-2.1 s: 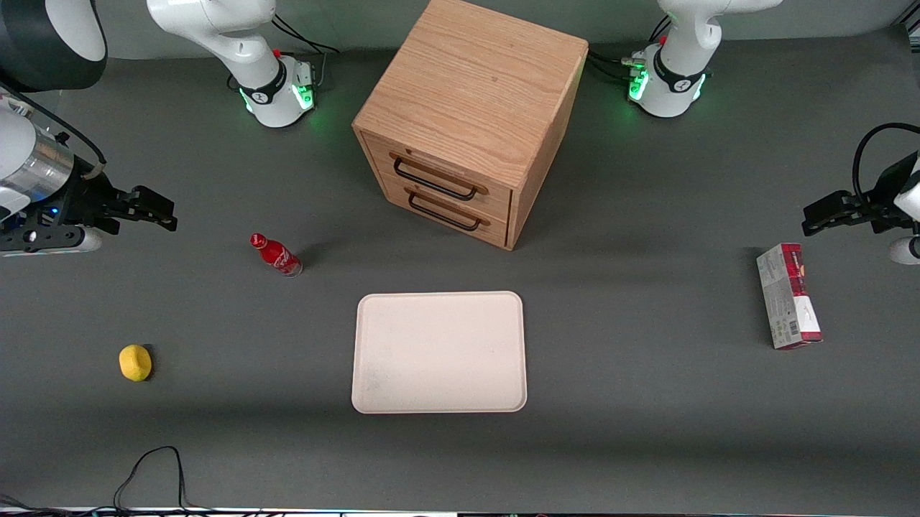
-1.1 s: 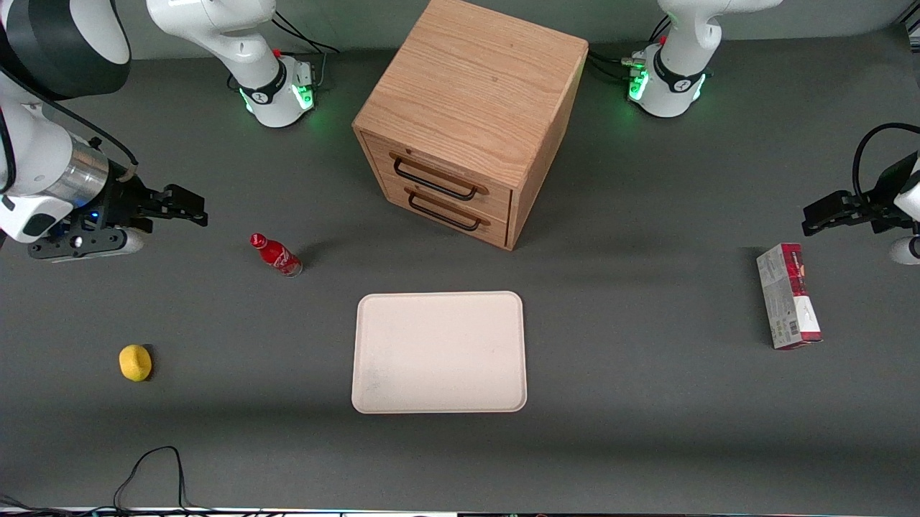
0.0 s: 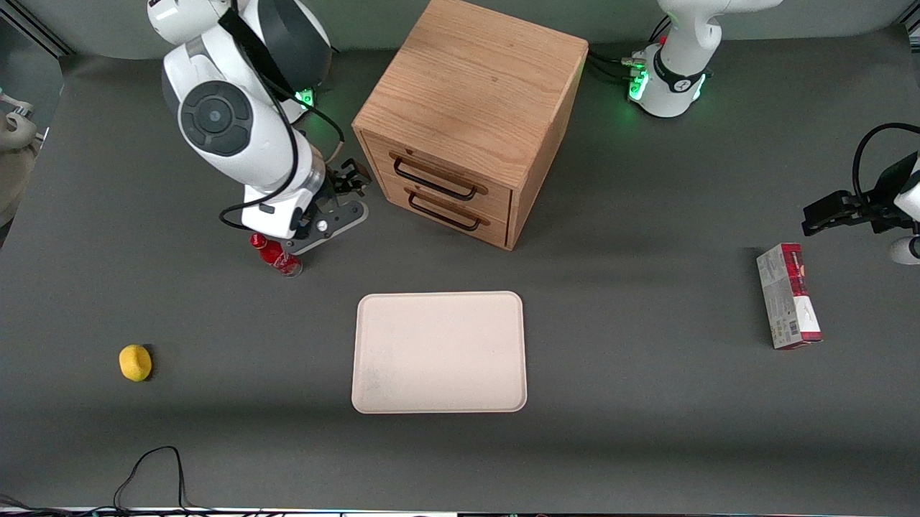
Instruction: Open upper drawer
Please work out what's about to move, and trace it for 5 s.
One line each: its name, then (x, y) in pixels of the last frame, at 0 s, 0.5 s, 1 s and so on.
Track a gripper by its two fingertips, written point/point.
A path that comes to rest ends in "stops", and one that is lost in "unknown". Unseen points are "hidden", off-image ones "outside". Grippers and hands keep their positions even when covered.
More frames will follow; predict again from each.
wooden upper drawer with black handle: (461, 126) (461, 126) (461, 126) (461, 126) (461, 126) (461, 126) (461, 126) (461, 126) (461, 126) (461, 126) (454, 143)
gripper: (314, 216)/(358, 192) (365, 223)/(399, 187) (409, 228)/(431, 186) (413, 225)/(432, 183) (411, 224)/(429, 183) (413, 222)/(431, 182) (415, 222)/(432, 181) (415, 221)/(433, 180) (416, 223)/(434, 182) (416, 225)/(433, 185) (404, 244)/(422, 204)

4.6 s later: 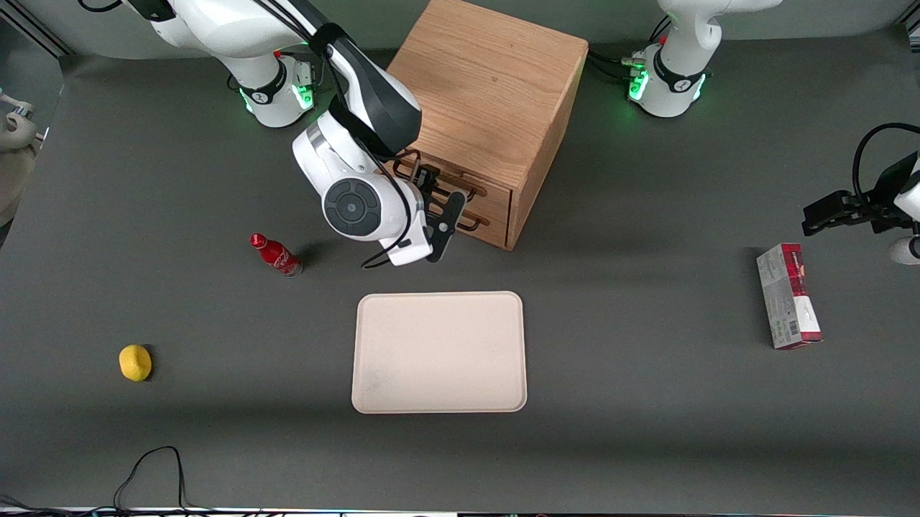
wooden upper drawer with black handle: (461, 126) (453, 145) (445, 161) (440, 169) (435, 181) (430, 191) (424, 202) (418, 213) (413, 223) (409, 231) (406, 236)
gripper: (416, 226)/(433, 185) (402, 246)/(421, 206) (387, 259)/(408, 220) (386, 270)/(408, 231) (376, 285)/(400, 246) (374, 299)/(398, 260) (367, 314)/(392, 275) (362, 327)/(389, 288) (353, 340)/(381, 302) (346, 348)/(375, 311) (341, 351)/(370, 314)

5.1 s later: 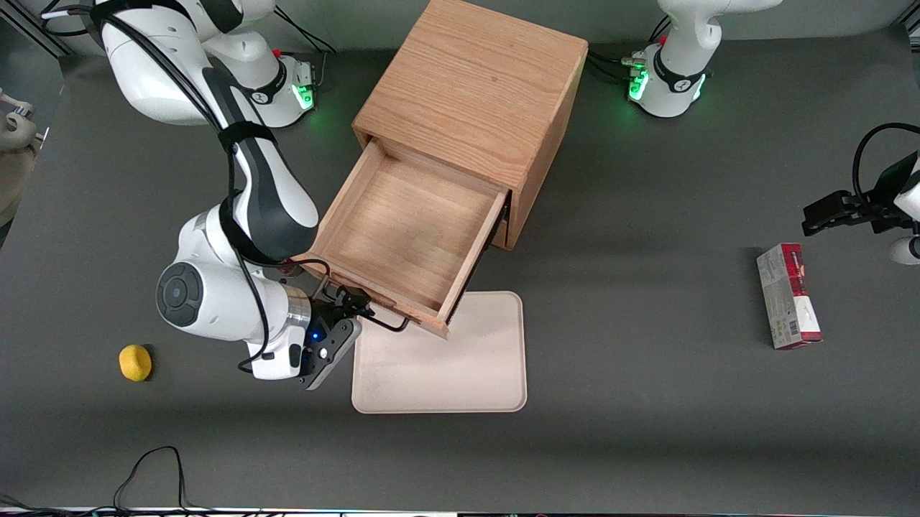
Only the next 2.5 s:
gripper: (340, 350)/(370, 314) (336, 352)/(366, 315) (328, 340)/(356, 302) (280, 333)/(310, 293) (202, 285)/(242, 249) (160, 243)/(208, 229)

